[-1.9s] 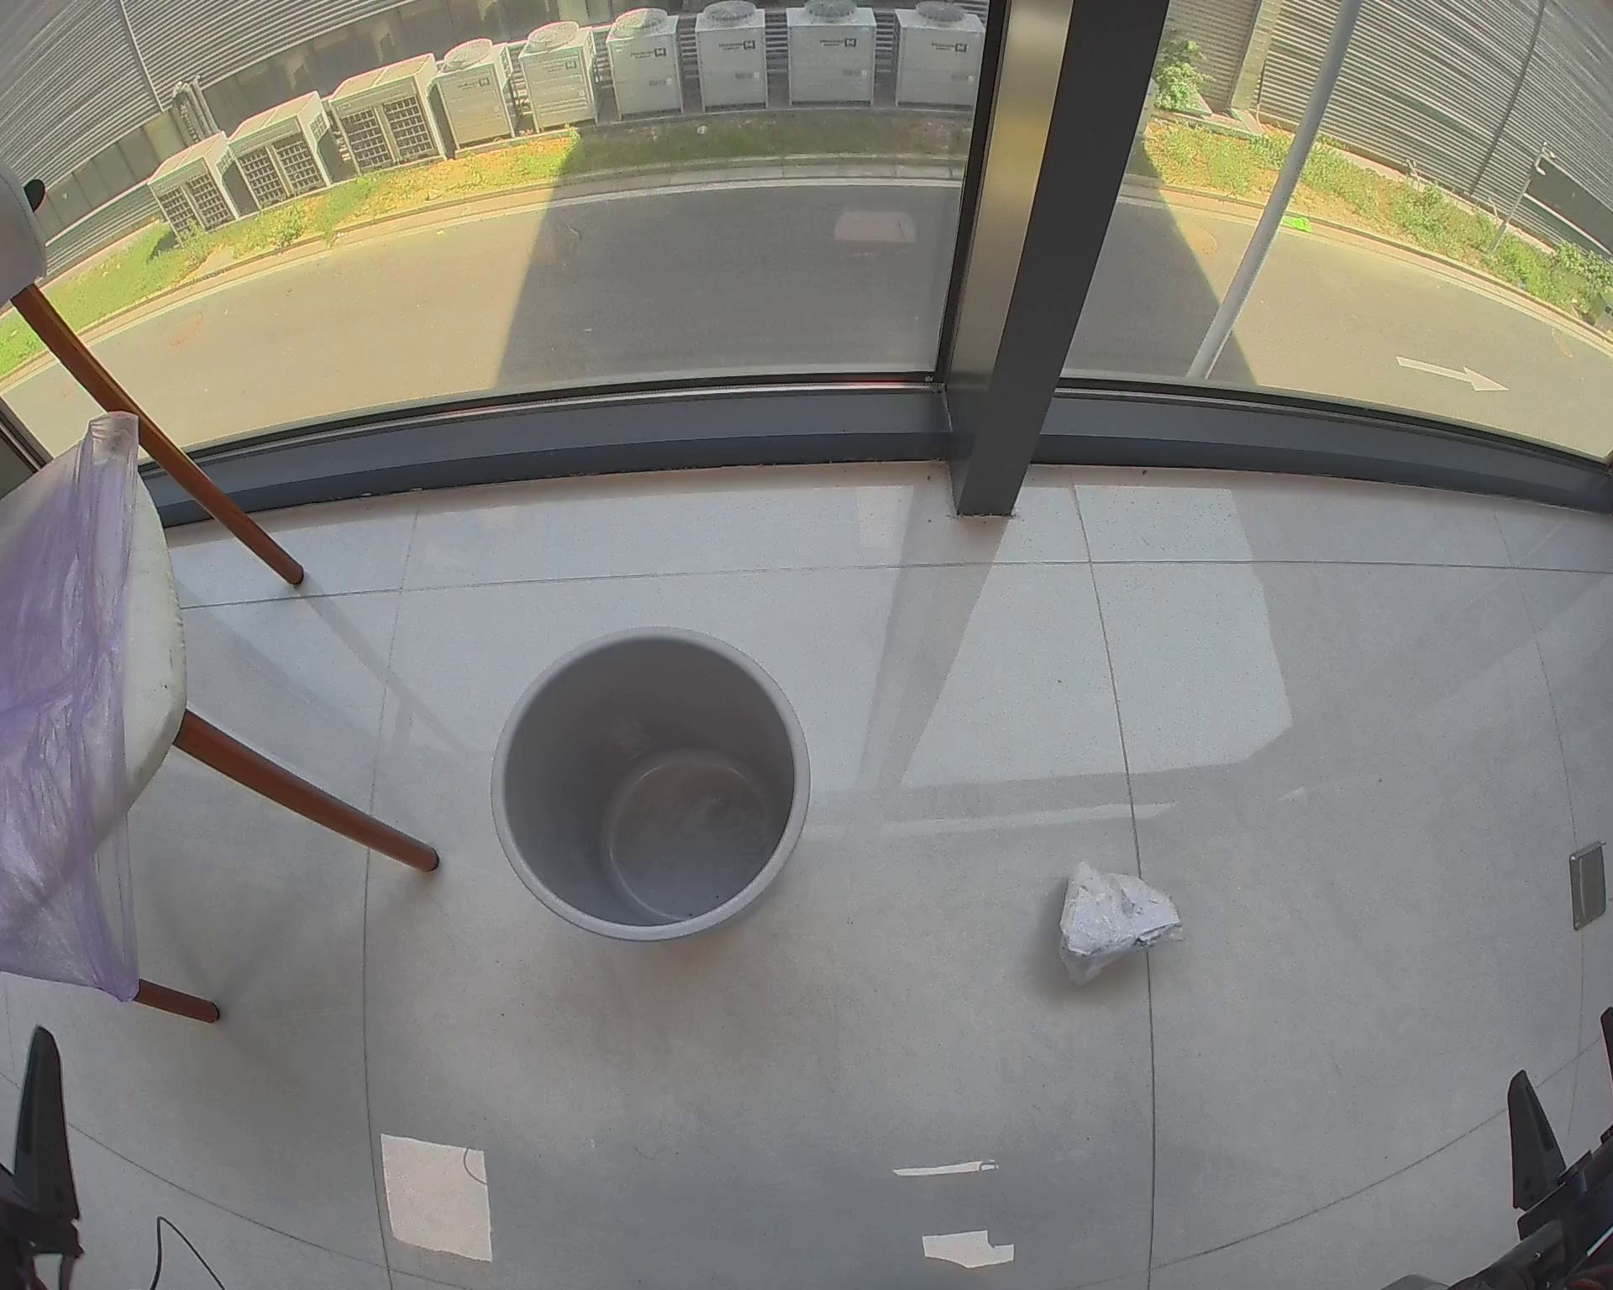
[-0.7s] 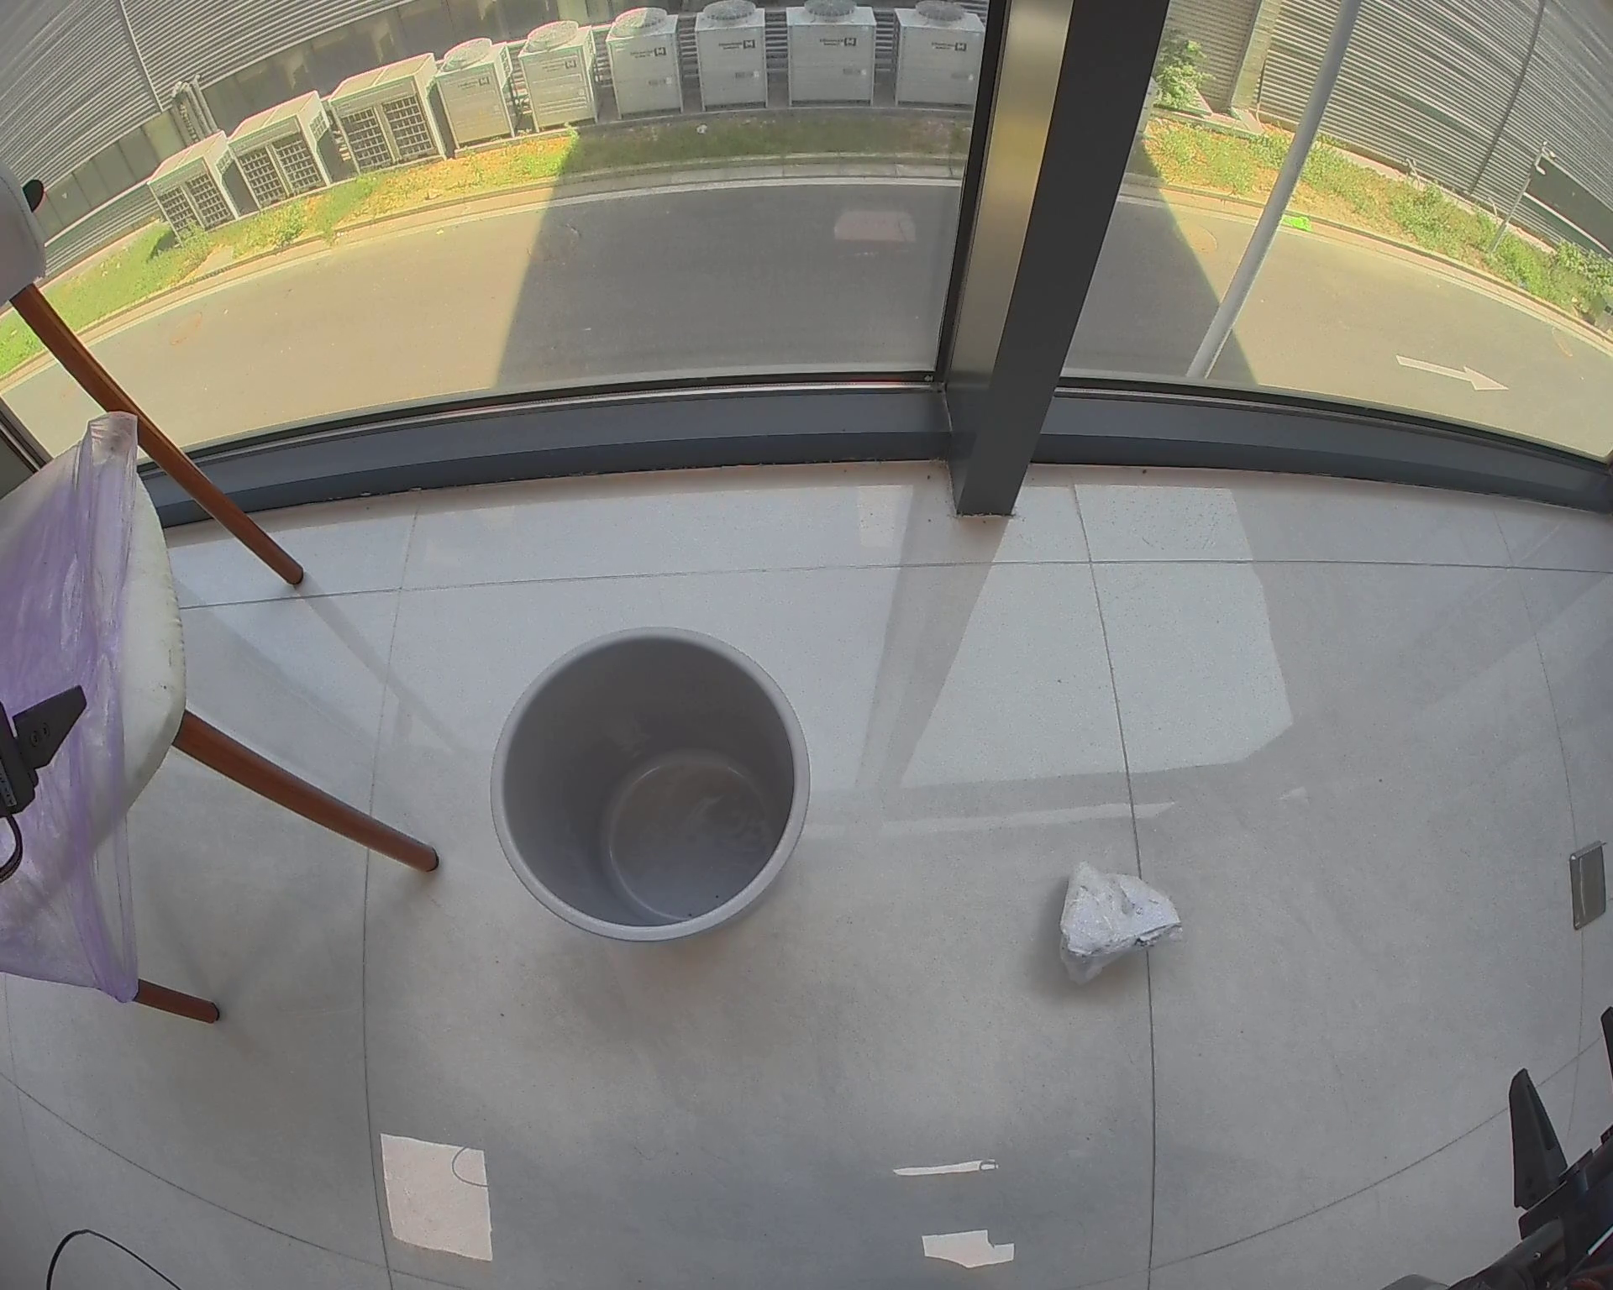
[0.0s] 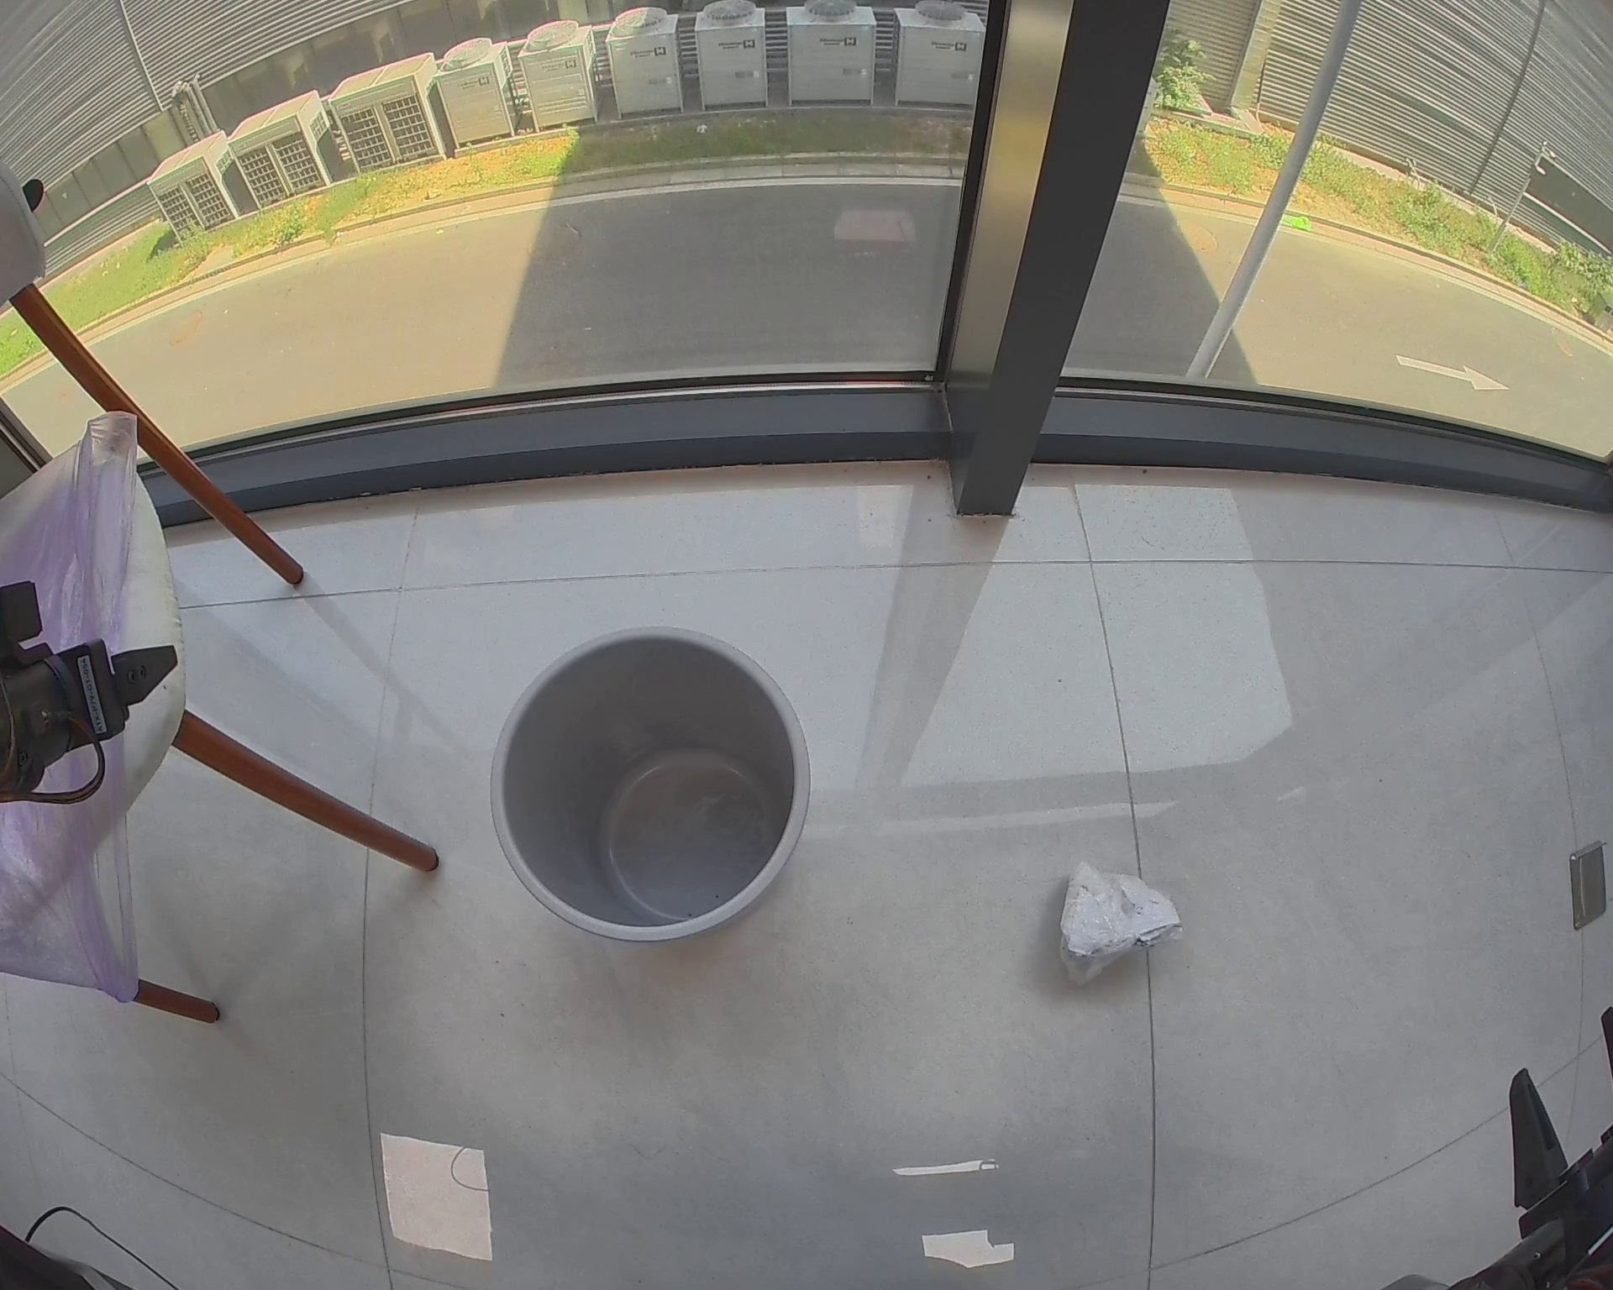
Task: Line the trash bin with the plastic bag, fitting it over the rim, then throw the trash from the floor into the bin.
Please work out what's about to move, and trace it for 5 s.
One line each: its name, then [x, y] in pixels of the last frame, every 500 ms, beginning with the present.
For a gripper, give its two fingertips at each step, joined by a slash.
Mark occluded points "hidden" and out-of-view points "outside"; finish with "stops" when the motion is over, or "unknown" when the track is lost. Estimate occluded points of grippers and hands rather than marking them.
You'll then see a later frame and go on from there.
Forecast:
purple plastic bag: [60, 718] [62, 717] [68, 712] [83, 711] [154, 700] [345, 700] [582, 751] [631, 692] [623, 683] [602, 705] [609, 754]
gray round trash bin: [650, 784] [650, 784] [650, 784] [650, 784] [650, 784] [650, 784] [650, 784] [650, 784] [650, 784] [653, 818] [687, 871]
robot's left gripper: [72, 688]/[164, 657] [93, 667]/[143, 650] [111, 676]/[116, 674] [87, 605]/[91, 603] [180, 574]/[183, 572] [398, 625]/[399, 627] [568, 689]/[572, 694] [528, 519]/[532, 522] [451, 509]/[456, 511] [473, 518]/[478, 520] [469, 520]/[475, 522]

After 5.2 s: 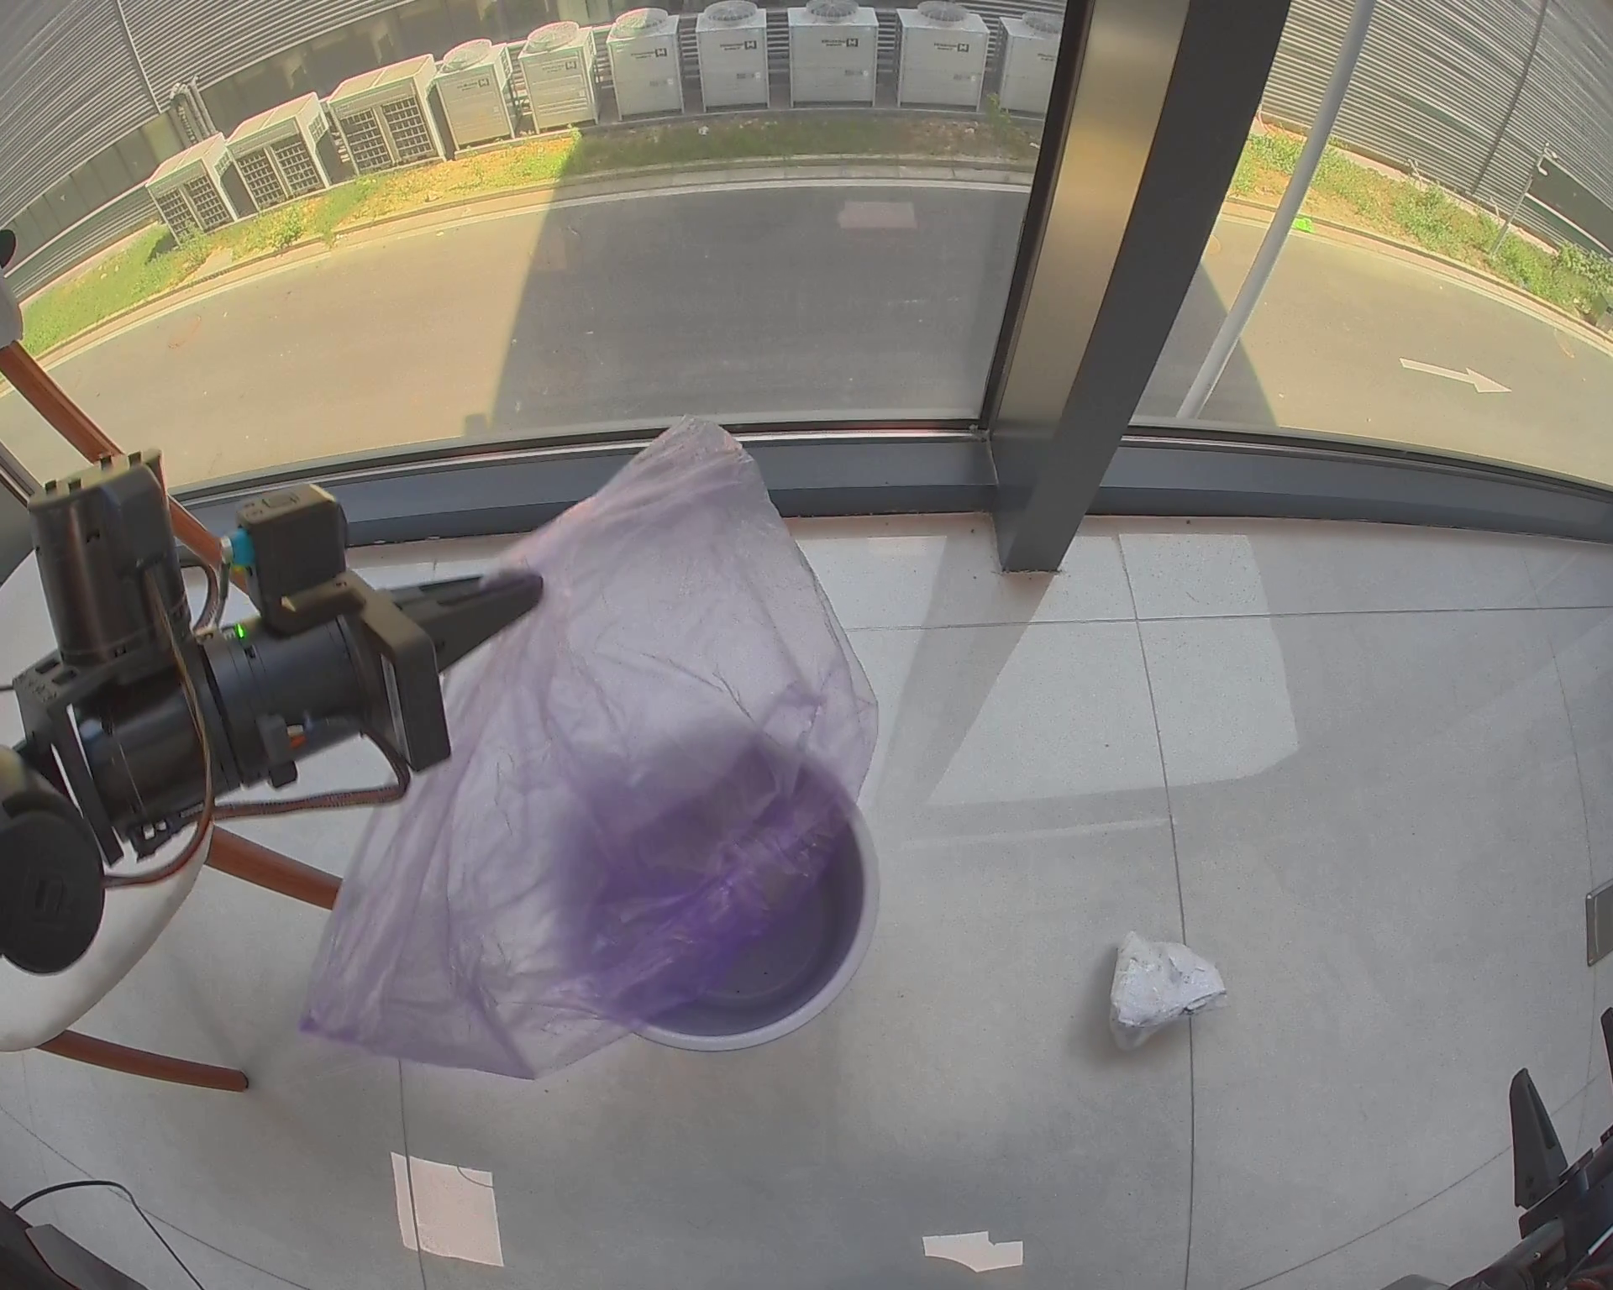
purple plastic bag: [612, 779] [693, 852] [697, 856] [700, 861] [716, 881] [735, 914] [747, 916] [754, 898] [760, 880] [789, 865] [805, 857]
gray round trash bin: [708, 884] [751, 902] stops
robot's left gripper: [525, 584]/[531, 587] [697, 842]/[703, 851] [652, 998]/[656, 1006] [668, 946]/[674, 955] [733, 879]/[739, 888] [841, 915]/[847, 924] [846, 922]/[852, 931] [847, 920]/[853, 928] [826, 894]/[833, 901] [803, 881]/[810, 887] [821, 875]/[857, 901]
robot's right gripper: [1522, 1077]/[1605, 1022] [1520, 1079]/[1605, 1022] [1534, 1072]/outside outside [1224, 636]/[1284, 642] [741, 720]/[906, 708] [741, 648]/[892, 651] [718, 686]/[840, 686] [818, 626]/[824, 627] [1001, 666]/[1006, 667] [1024, 658]/[1029, 660]

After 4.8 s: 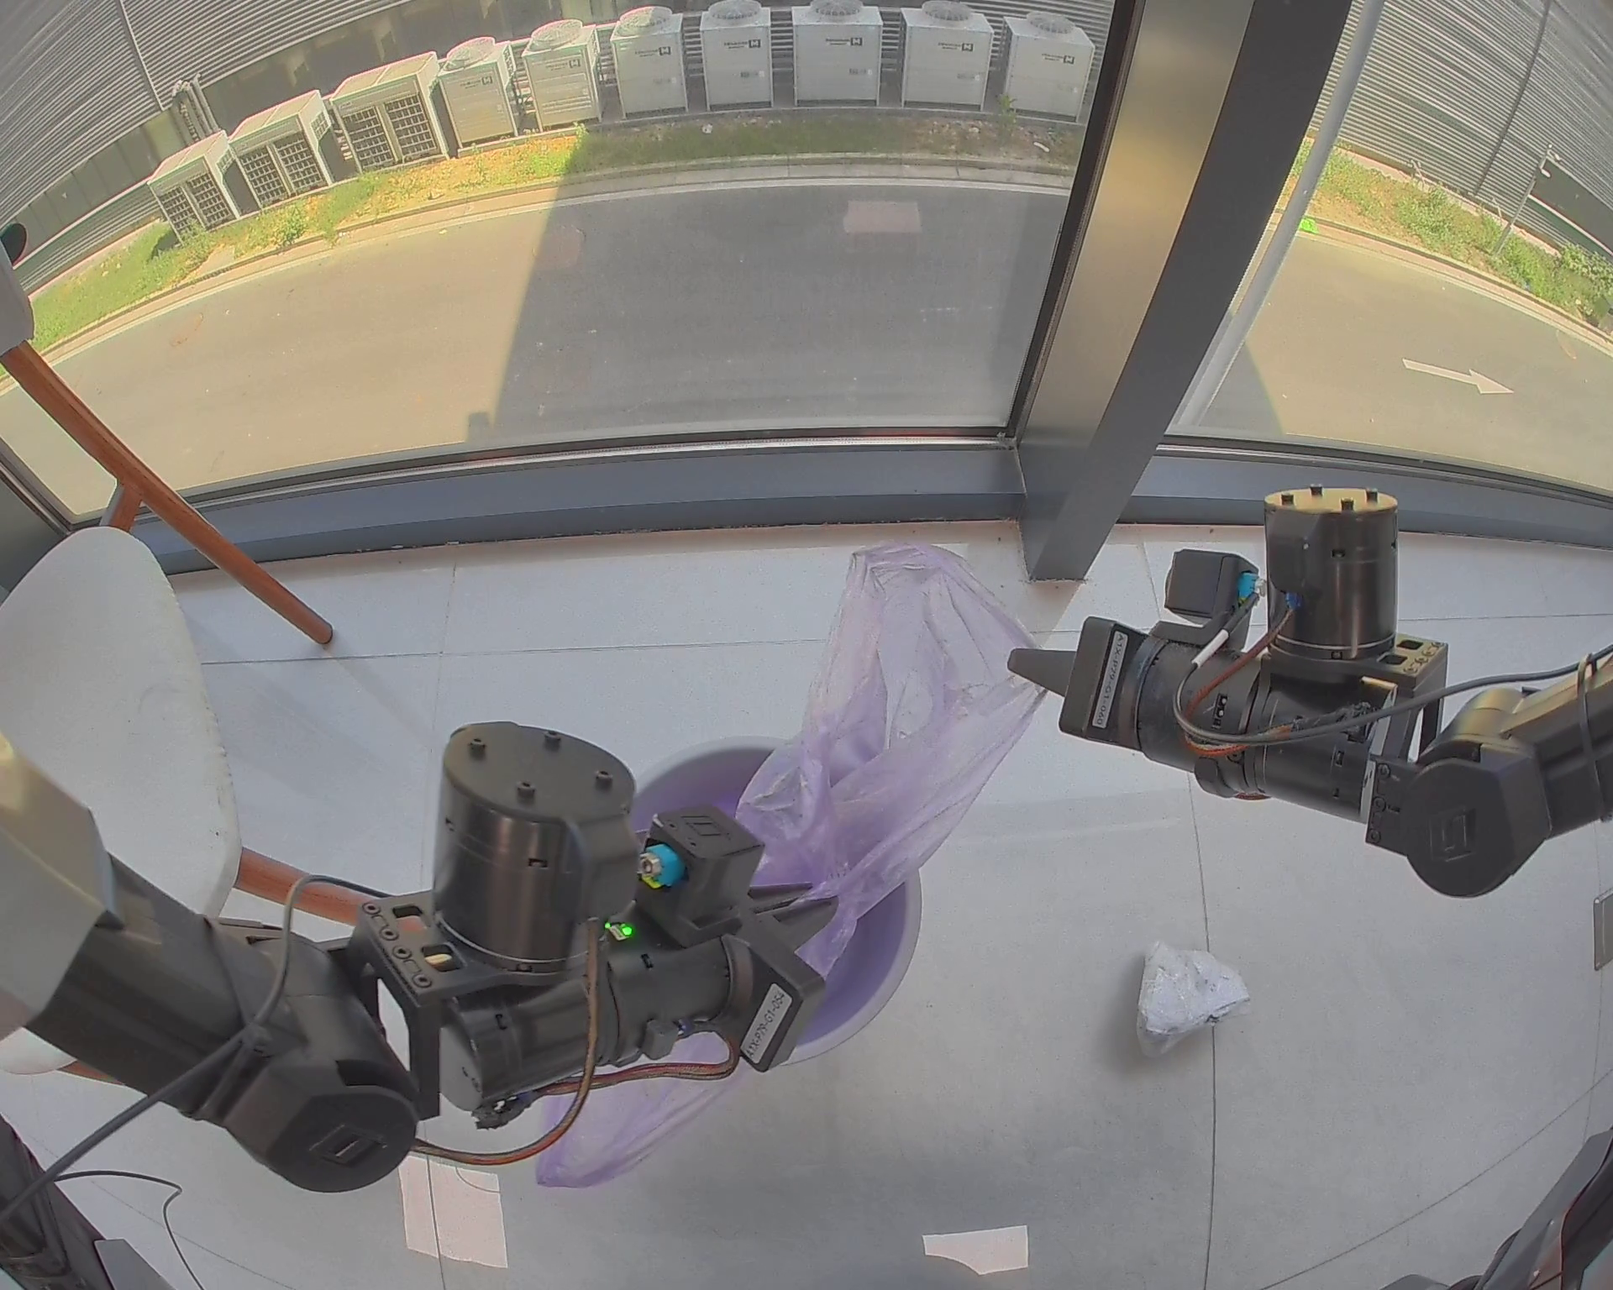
purple plastic bag: [809, 857] [800, 857] [783, 849] [758, 837] [732, 824] [712, 812] [721, 804] [729, 795] [736, 788] [733, 785] [725, 776]
robot's left gripper: [813, 895]/[821, 900] [770, 818]/[918, 902] [673, 789]/[829, 857] [626, 761]/[685, 781] [577, 745]/[584, 747] [559, 618]/[566, 619] [575, 622]/[583, 623] [573, 638]/[580, 639] [568, 637]/[575, 638] [563, 627]/[570, 629] [543, 655]/[550, 656]
robot's right gripper: [1017, 663]/[1022, 665] [1030, 711]/[1035, 712] [1027, 729]/[1032, 730] [1027, 732]/[1031, 733] [1023, 741]/[1028, 741] [1023, 789]/[1028, 787] [1035, 760]/[1059, 751] [1020, 906]/[1111, 929] [952, 999]/[1062, 995] [835, 1082]/[928, 1037] [767, 968]/[773, 966]

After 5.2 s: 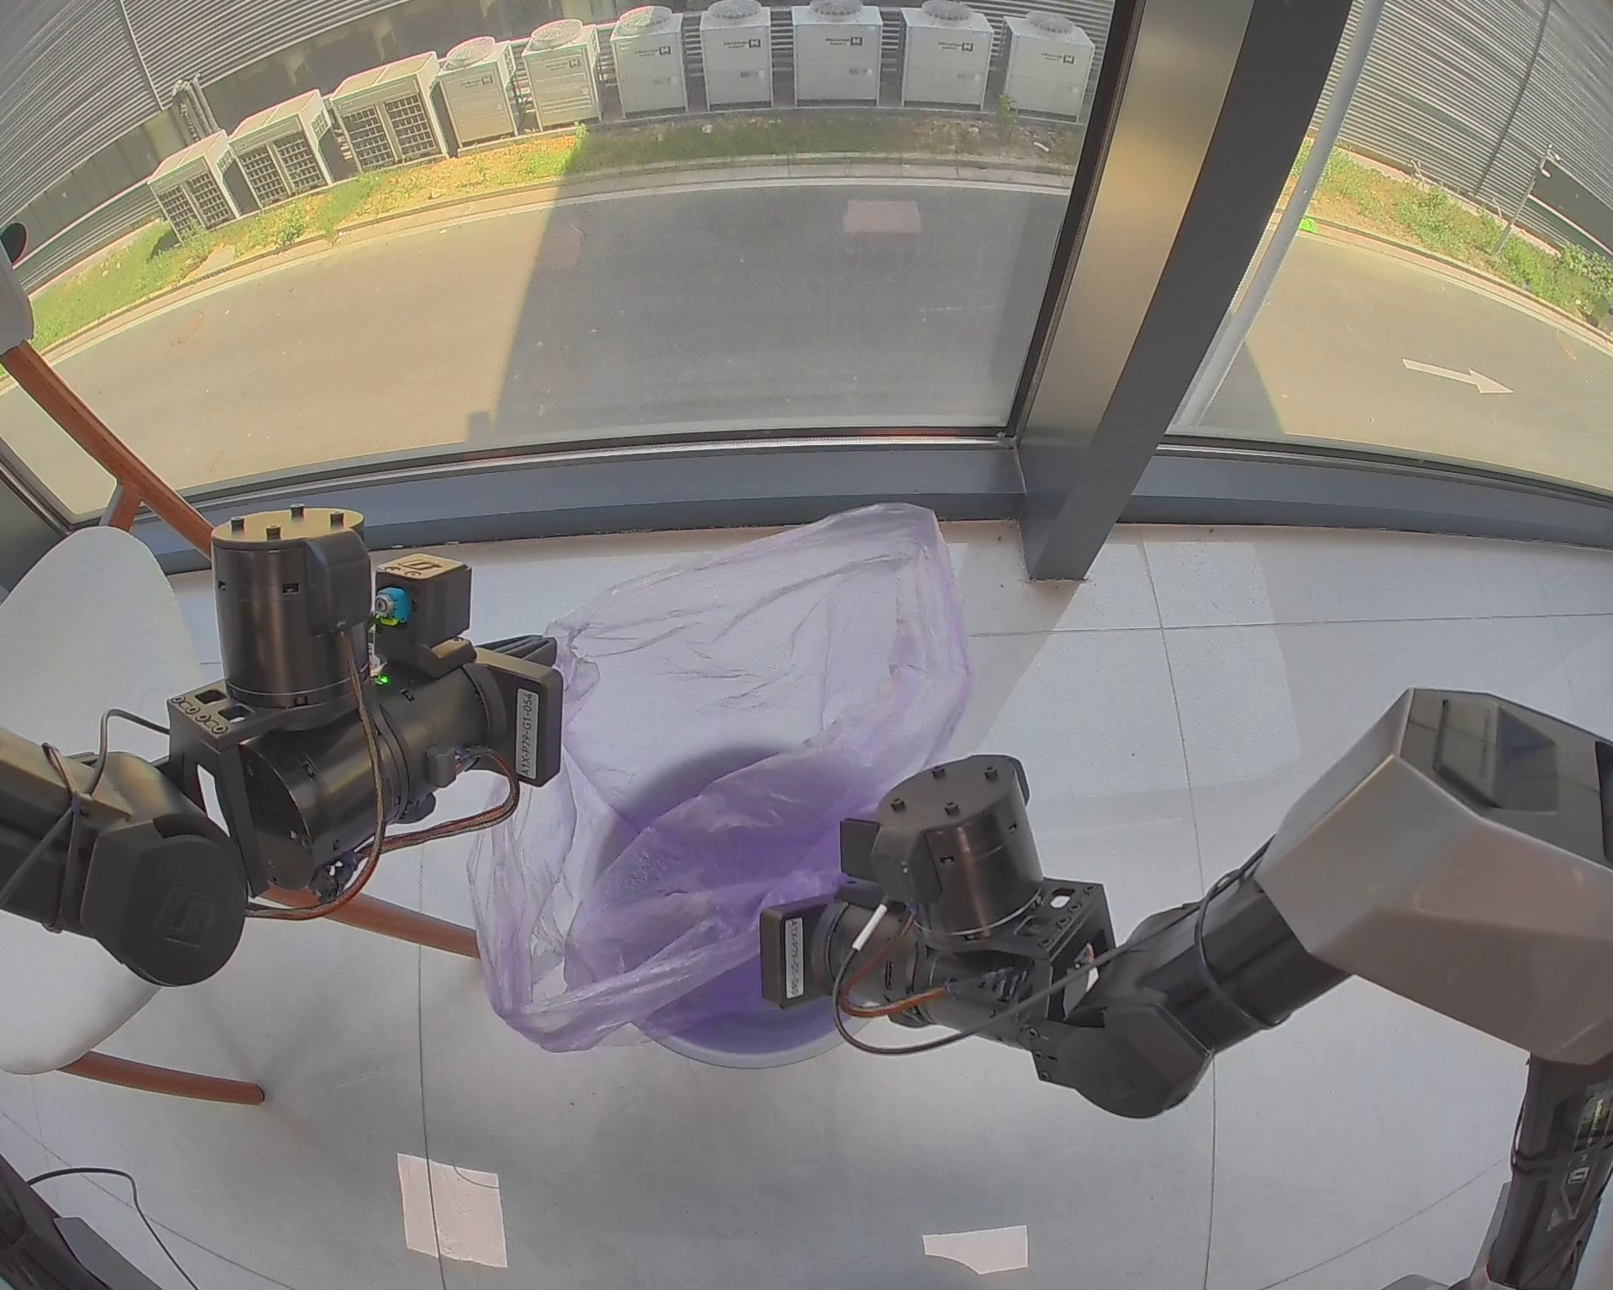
purple plastic bag: [721, 771] [721, 767] [721, 763] [719, 765] [715, 775] [716, 781] [716, 784] [718, 790] [721, 806] [718, 818] [694, 803]
robot's left gripper: [536, 648]/[543, 650] [533, 626]/[541, 627] [534, 614]/[542, 615] [534, 617]/[542, 619] [534, 621]/[542, 622] [546, 655]/[554, 656] [475, 591]/[630, 599] [573, 678]/[701, 689] [625, 704]/[632, 705] [557, 876]/[564, 880] [466, 821]/[473, 824]
robot's right gripper: [753, 909]/[759, 908] [741, 849]/[747, 847] [745, 858]/[750, 856] [744, 845]/[749, 843] [730, 895]/[735, 892] [868, 1032]/[873, 1028] [987, 968]/[993, 964] [1046, 937]/[1051, 934] [1038, 877]/[1043, 874] [857, 915]/[922, 904] [725, 981]/[848, 969]

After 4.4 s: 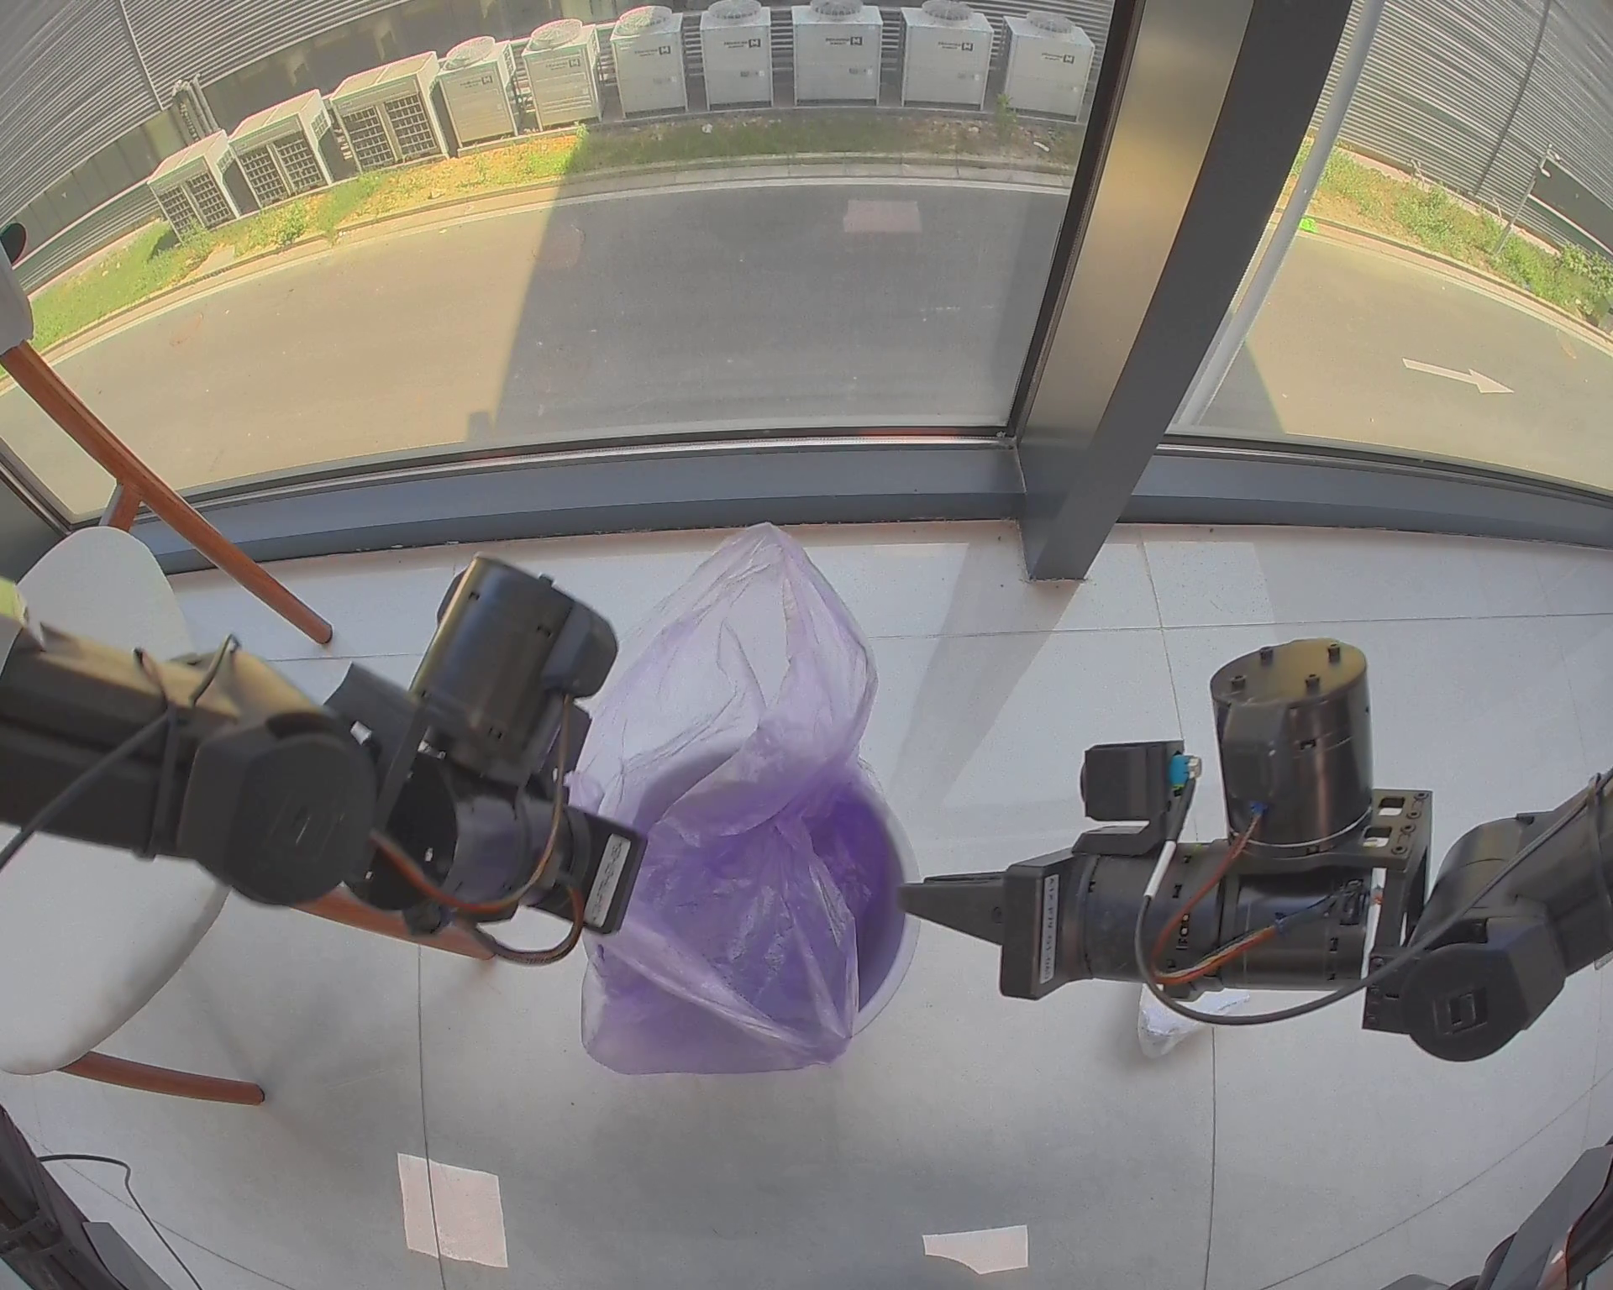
purple plastic bag: [723, 821] [699, 806] [675, 790] [692, 774] [771, 756] [794, 738] [812, 809] [789, 873] [767, 937] [749, 987] [752, 985]
robot's left gripper: [575, 845]/[582, 848] [475, 844]/[482, 848] [457, 794]/[464, 798] [465, 781]/[471, 785] [555, 672]/[561, 674] [589, 670]/[595, 673] [606, 770]/[612, 774] [608, 916]/[613, 921] [547, 1014]/[551, 1020] [481, 991]/[485, 996] [505, 1034]/[509, 1039]
robot's right gripper: [907, 899]/[929, 893] [745, 977]/[868, 964] [664, 921]/[785, 925] [836, 847]/[842, 846] [996, 768]/[1000, 767] [1015, 749]/[1019, 747] [1035, 855]/[1039, 851] [1013, 1017]/[1015, 1013] [1030, 1121]/[1033, 1116] [1016, 1070]/[1020, 1066] [1006, 1087]/[1009, 1083]

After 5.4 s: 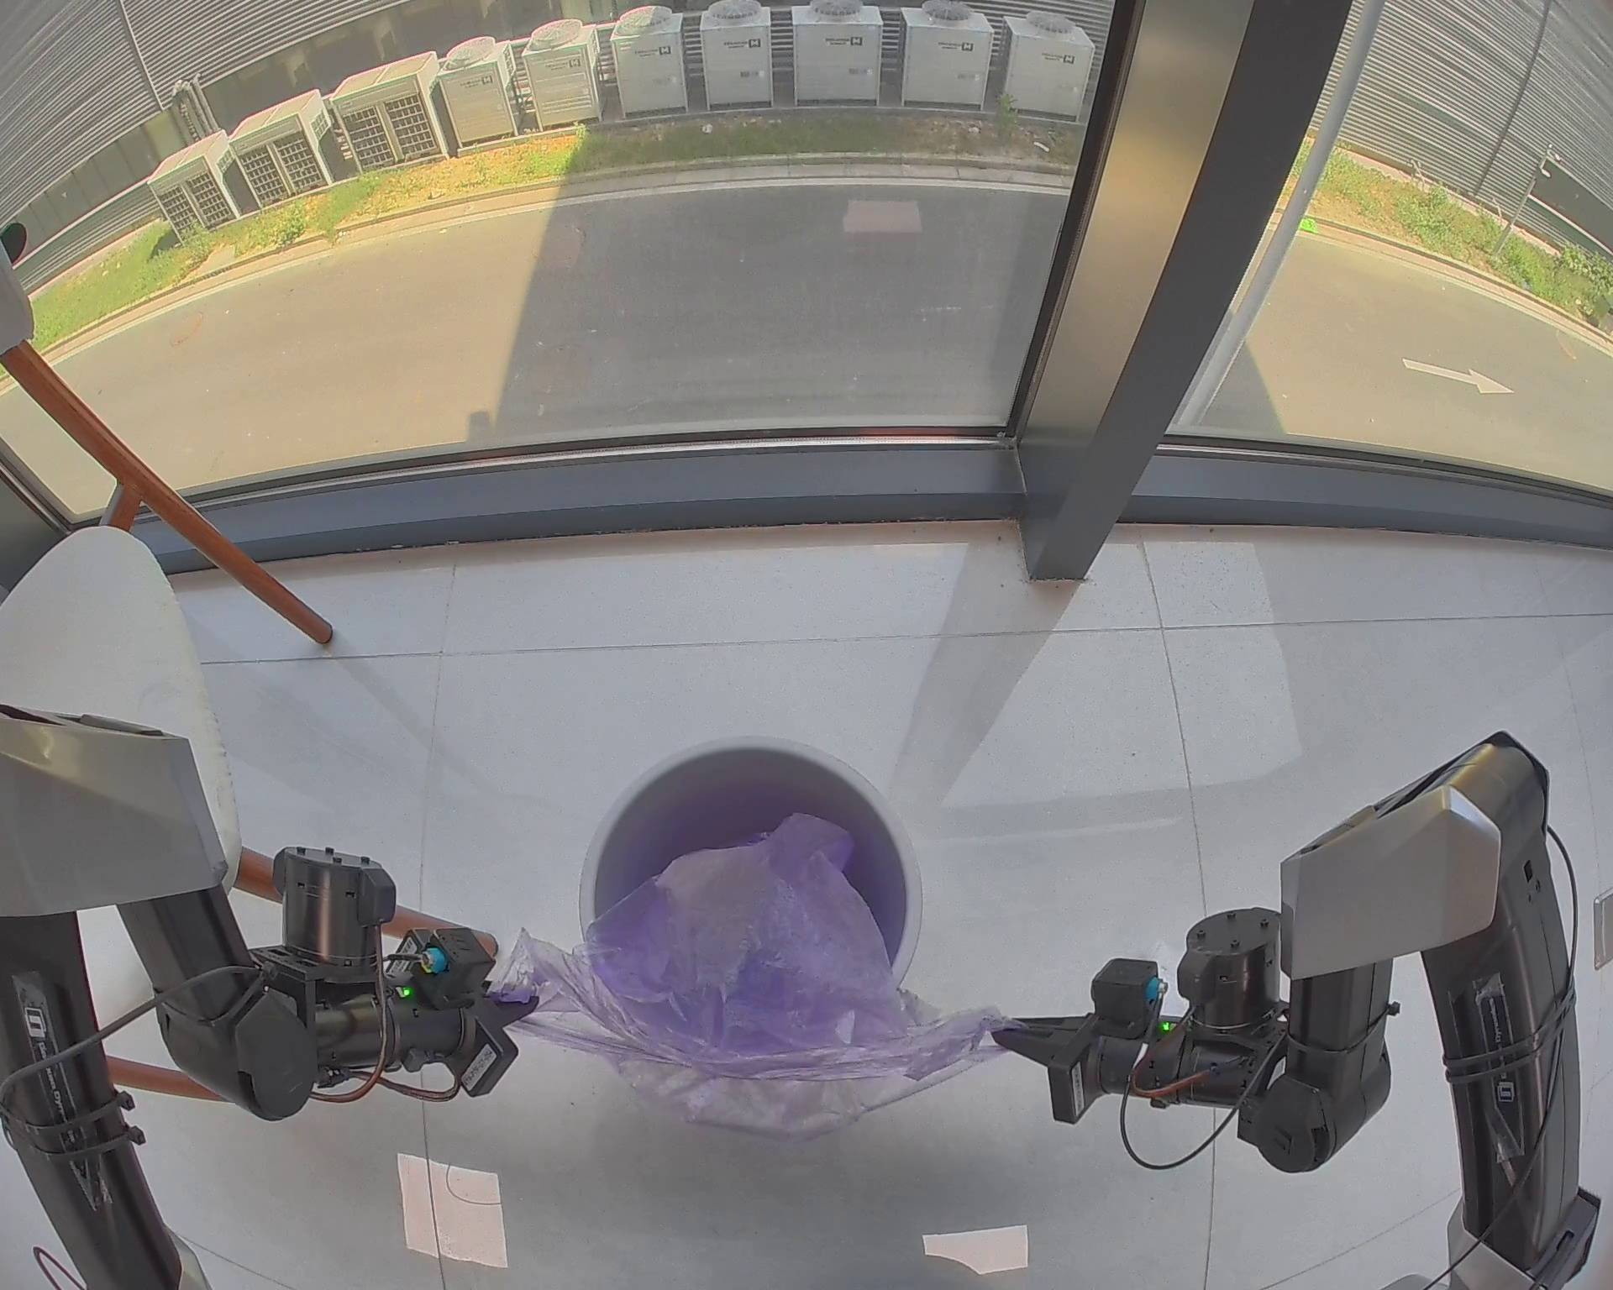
purple plastic bag: [754, 983] [757, 969] [761, 955] [758, 952] [754, 950] [751, 947] [751, 943] [751, 939] [754, 934] [762, 928] [766, 913]
robot's left gripper: [518, 997]/[522, 1002] [532, 929]/[536, 933] [528, 942]/[533, 946] [477, 909]/[566, 1000] [460, 913]/[555, 1031] [435, 883]/[535, 1020] [454, 885]/[550, 1017] [463, 895]/[556, 1024] [466, 896]/[559, 1024] [470, 875]/[564, 1001] [523, 743]/[621, 857]
robot's right gripper: [1001, 1037]/[1004, 1034] [1018, 954]/[1022, 951] [981, 1044]/[1053, 985] [982, 1116]/[1052, 1042] [942, 1097]/[1011, 983] [851, 1075]/[929, 944] [823, 1093]/[906, 977] [813, 1021]/[903, 919] [831, 878]/[928, 791] [875, 818]/[879, 814] [841, 738]/[845, 735]

